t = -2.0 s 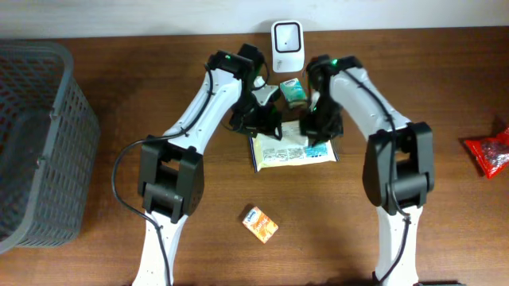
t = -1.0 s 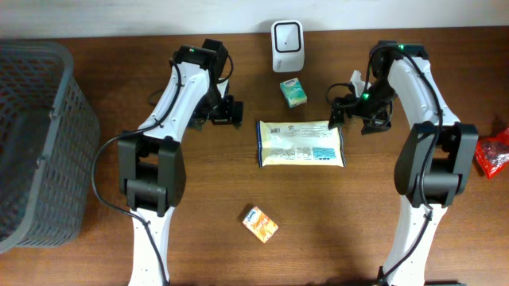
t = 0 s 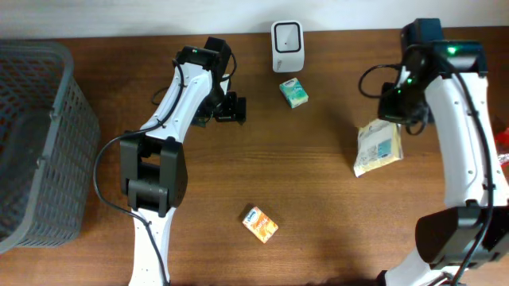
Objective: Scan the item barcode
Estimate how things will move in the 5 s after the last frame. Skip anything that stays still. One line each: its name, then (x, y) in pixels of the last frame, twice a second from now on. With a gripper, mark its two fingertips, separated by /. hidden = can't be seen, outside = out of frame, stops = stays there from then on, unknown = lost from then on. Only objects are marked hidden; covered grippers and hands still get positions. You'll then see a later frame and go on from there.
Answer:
yellow snack bag: (379, 145) (352, 147) (325, 149) (307, 113) (294, 51) (343, 63) (450, 107) (473, 114) stops
teal tissue pack: (293, 92) (293, 92) (293, 92) (293, 92) (293, 92) (293, 92) (293, 92) (293, 92) (297, 89) (307, 78) (295, 80)
robot's right gripper: (393, 119)/(393, 119) (283, 108)/(320, 111) (313, 162)/(329, 137) (311, 131)/(311, 131) (300, 33)/(300, 33) (330, 30)/(330, 30) (494, 101)/outside (305, 82)/(326, 81) (298, 94)/(298, 94) (320, 78)/(320, 78) (297, 83)/(297, 84)

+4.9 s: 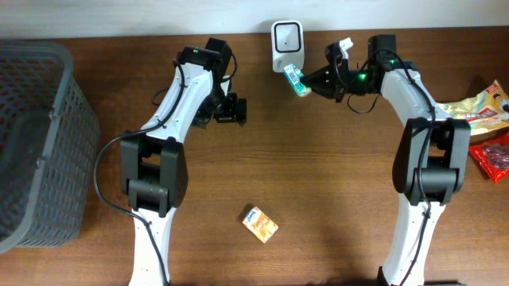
teal tissue pack: (297, 80) (289, 81) hidden hidden (474, 141) (465, 144) stops
orange tissue pack: (260, 225) (260, 225) (260, 225) (260, 225) (260, 225) (260, 225) (260, 225) (260, 226) (260, 226) (271, 160) (294, 106)
robot's left gripper: (208, 128)/(243, 125) (208, 128)/(243, 125) (210, 123)/(244, 120) (209, 123)/(244, 121) (211, 130)/(245, 127) (171, 137)/(214, 135) (140, 128)/(178, 115) (146, 132)/(182, 120) stops
robot's right gripper: (301, 82)/(301, 83) (295, 83)/(295, 83) (307, 17)/(308, 17) (316, 37)/(317, 37) (470, 114)/(507, 134) (413, 101)/(461, 116) (257, 225)/(267, 215) (266, 221)/(277, 213) (265, 228)/(272, 224) (269, 185)/(269, 185) (338, 88)/(338, 88)

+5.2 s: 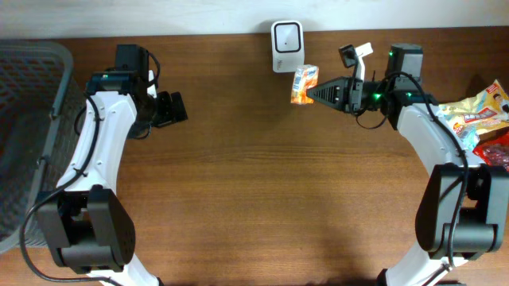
orange tissue pack: (304, 85) (317, 64) (301, 29) hidden (491, 142) stops
robot's left gripper: (146, 130)/(182, 117) (146, 130)/(182, 117) (146, 122)/(182, 110) (153, 121)/(189, 110) (173, 126)/(210, 118) (173, 126)/(210, 118) (173, 127)/(210, 119) (173, 127)/(210, 119) (173, 127)/(210, 119) (173, 127)/(210, 119) (139, 177)/(185, 183)
robot's right gripper: (309, 93)/(309, 93) (324, 74)/(325, 74) (305, 29)/(305, 29) (339, 39)/(339, 39) (498, 118)/outside (417, 158)/(458, 184) (381, 204)/(424, 206) (352, 173)/(395, 163) (349, 177)/(390, 171) stops

